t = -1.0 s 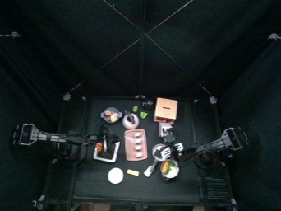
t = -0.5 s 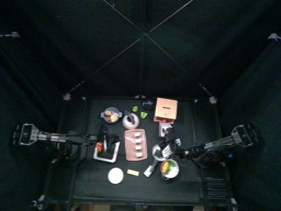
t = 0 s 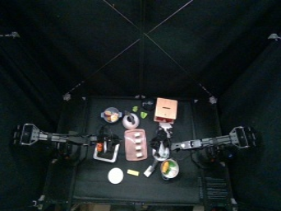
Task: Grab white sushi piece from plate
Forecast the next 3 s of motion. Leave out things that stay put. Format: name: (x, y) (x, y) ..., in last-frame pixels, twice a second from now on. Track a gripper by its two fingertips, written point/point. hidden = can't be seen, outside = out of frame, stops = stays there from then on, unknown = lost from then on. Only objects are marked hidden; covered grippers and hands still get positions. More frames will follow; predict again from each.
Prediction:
robot's left gripper: (122, 138)/(122, 144) (121, 140)/(122, 147) (121, 143)/(120, 151) stops
robot's right gripper: (149, 146)/(152, 141) (139, 145)/(140, 139) (136, 140)/(138, 134) (135, 140)/(138, 132) (135, 139)/(138, 131) (135, 139)/(137, 132) (135, 138)/(137, 133)

